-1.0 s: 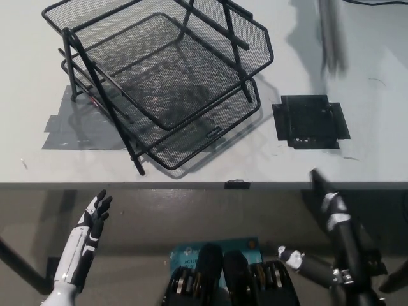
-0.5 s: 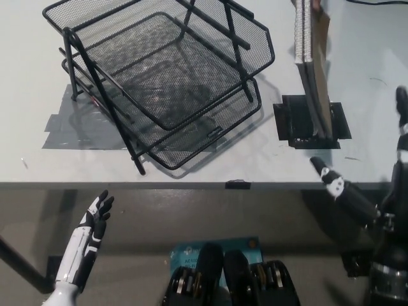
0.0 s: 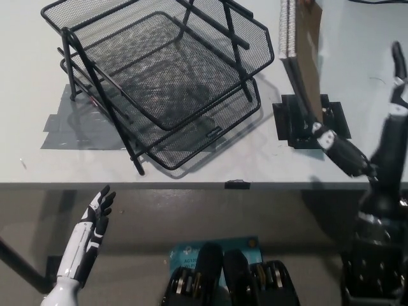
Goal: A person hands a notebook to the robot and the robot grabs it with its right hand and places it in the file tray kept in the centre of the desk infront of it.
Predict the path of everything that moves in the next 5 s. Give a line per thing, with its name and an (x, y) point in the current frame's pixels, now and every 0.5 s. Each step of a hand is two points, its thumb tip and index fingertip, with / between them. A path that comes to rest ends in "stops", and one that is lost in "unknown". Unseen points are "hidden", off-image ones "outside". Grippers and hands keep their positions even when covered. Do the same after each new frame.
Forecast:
brown spiral notebook: (303, 51) (305, 50) (309, 54) (298, 53) (300, 50) (316, 45) (359, 35) (382, 12) (288, 10) (193, 42) (210, 66)
left white robot hand: (105, 218)/(108, 186) (108, 215)/(111, 184) (110, 214)/(113, 182) (111, 214)/(113, 181) (112, 214)/(114, 181) (113, 212)/(114, 179) (113, 213)/(114, 180) (112, 219)/(114, 187) (112, 224)/(113, 192) stops
right black robot hand: (307, 119)/(396, 43) (273, 92)/(344, 13) (261, 89)/(318, 10) (260, 72)/(303, 10) (278, 53)/(299, 28) (301, 43)/(328, 38) (342, 20)/(377, 14) (362, 6)/(394, 4) (279, 10)/(307, 6) (214, 54)/(210, 40) (212, 83)/(203, 82)
human hand: (309, 4)/(284, 0) (312, 2)/(288, 0) (314, 4)/(292, 0) (307, 1)/(283, 0) (303, 3)/(279, 0) (307, 3)/(282, 2) (307, 4)/(286, 11) outside outside outside outside

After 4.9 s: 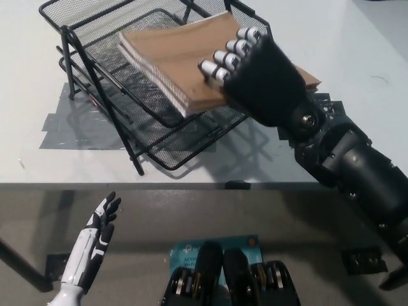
brown spiral notebook: (210, 64) (206, 74) (194, 59) (186, 24) (183, 33) (181, 65) (179, 88) (183, 87) (193, 94) (196, 99) (198, 101)
black mesh file tray: (157, 45) (155, 42) (152, 40) (151, 38) (147, 33) (144, 42) (148, 60) (151, 63) (156, 68) (158, 69) (160, 70)
left white robot hand: (112, 225)/(114, 193) (113, 225)/(116, 192) (114, 226)/(118, 191) (115, 226)/(119, 191) (116, 226)/(120, 191) (118, 224)/(121, 189) (120, 222)/(123, 187) (121, 221)/(124, 186) (121, 221)/(124, 187) (122, 222)/(125, 190) (123, 223)/(126, 190)
right black robot hand: (214, 80)/(205, 78) (208, 98)/(193, 100) (190, 75)/(173, 76) (179, 32)/(166, 29) (184, 47)/(175, 44) (182, 95)/(173, 95) (180, 118)/(168, 117) (181, 121)/(165, 106) (195, 132)/(166, 87) (249, 148)/(225, 104) (300, 170)/(289, 106)

